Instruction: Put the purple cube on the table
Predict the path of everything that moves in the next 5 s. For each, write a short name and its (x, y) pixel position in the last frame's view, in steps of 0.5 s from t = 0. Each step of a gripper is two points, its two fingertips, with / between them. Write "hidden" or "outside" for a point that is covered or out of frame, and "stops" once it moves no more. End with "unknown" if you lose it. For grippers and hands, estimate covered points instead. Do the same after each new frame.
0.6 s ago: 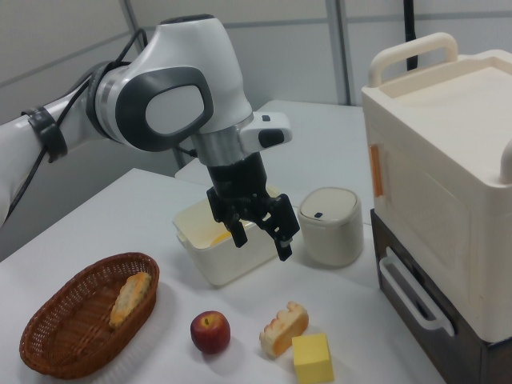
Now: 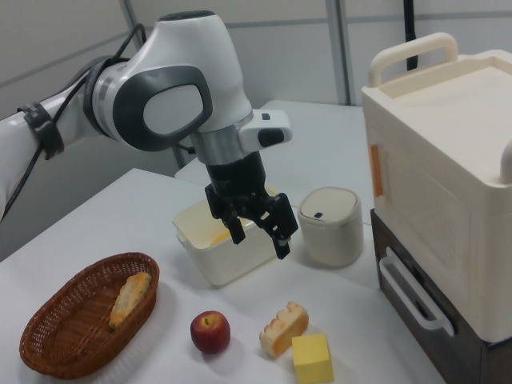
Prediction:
gripper: (284, 256)/(243, 242) (284, 256)/(243, 242) (284, 256)/(243, 242) (290, 272)/(244, 260) (334, 338)/(276, 324) outside outside outside outside outside outside

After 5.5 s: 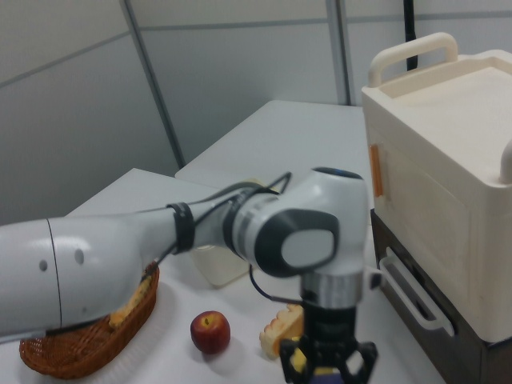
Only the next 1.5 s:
purple cube: (326, 382) (301, 382) (286, 382) (286, 382)
gripper: outside (308, 354)/(256, 354) (286, 309)/(233, 313) (268, 264)/(216, 269)

